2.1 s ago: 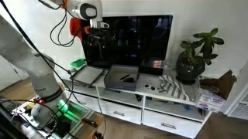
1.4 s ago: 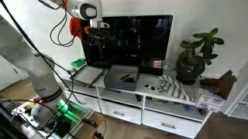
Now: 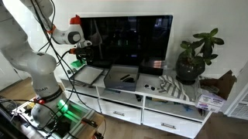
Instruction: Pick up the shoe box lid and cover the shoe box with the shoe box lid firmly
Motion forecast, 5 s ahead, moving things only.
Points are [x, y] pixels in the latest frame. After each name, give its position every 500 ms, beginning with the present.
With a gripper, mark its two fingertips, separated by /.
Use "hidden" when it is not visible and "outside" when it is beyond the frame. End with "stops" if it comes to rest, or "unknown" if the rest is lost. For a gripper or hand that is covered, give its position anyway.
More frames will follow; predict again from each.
dark blue shoe box lid: [88, 75] [88, 75] [88, 75] [88, 75] [88, 75] [88, 75] [87, 75] [87, 75] [87, 73] [85, 70] [84, 67]
gripper: [91, 63]/[83, 63] [93, 64]/[85, 64] [96, 71]/[89, 70] [97, 75]/[91, 74] [97, 77]/[92, 75] [99, 78]/[94, 77] [98, 79]/[96, 78] [98, 78]/[98, 78] [99, 74]/[98, 74] [98, 67]/[98, 67] [97, 60]/[97, 60]

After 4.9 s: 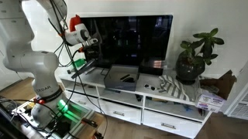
dark blue shoe box lid: [84, 68] [86, 63] [89, 60] [92, 58] [95, 53] [97, 49] [99, 48] [101, 47] [102, 48] [105, 50] [109, 52]
gripper: [98, 62]/[97, 62] [96, 55]/[96, 55] [98, 49]/[98, 49] [100, 43]/[100, 43] [100, 42]/[100, 42] [100, 29]/[100, 29] [99, 26]/[99, 27] [97, 26]/[97, 26] [97, 26]/[97, 27] [99, 33]/[99, 33] [103, 37]/[103, 38]

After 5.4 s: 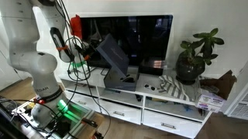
dark blue shoe box lid: [112, 54] [113, 55] [117, 58] [121, 60] [123, 63] [125, 65] [126, 67] [124, 67] [123, 67] [123, 69] [122, 70]
gripper: [105, 40]/[105, 40] [105, 40]/[105, 40] [107, 43]/[108, 44] [111, 47]/[111, 47] [114, 51]/[114, 51] [115, 55]/[116, 55] [116, 56]/[117, 57] [114, 55]/[115, 55] [111, 55]/[114, 58] [109, 57]/[113, 63] [109, 58]/[111, 65]

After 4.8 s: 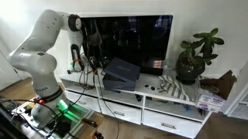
gripper: [109, 58]/[112, 65] [109, 57]/[110, 65] [108, 58]/[108, 65] [107, 59]/[104, 66] [110, 55]/[105, 61] [113, 53]/[106, 57] [114, 53]/[107, 57] [120, 54]/[113, 58] [134, 63]/[126, 65] [142, 70]/[138, 71] [144, 72]/[143, 72]

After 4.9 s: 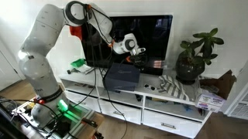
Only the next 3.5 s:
dark blue shoe box lid: [123, 74] [123, 74] [123, 74] [122, 74] [119, 74] [117, 75] stops
gripper: [144, 72]/[143, 72] [143, 73]/[143, 73] [141, 75]/[141, 75] [140, 74]/[140, 74] [137, 74]/[137, 74] [135, 73]/[135, 73] [138, 70]/[138, 70] [133, 61]/[132, 61]

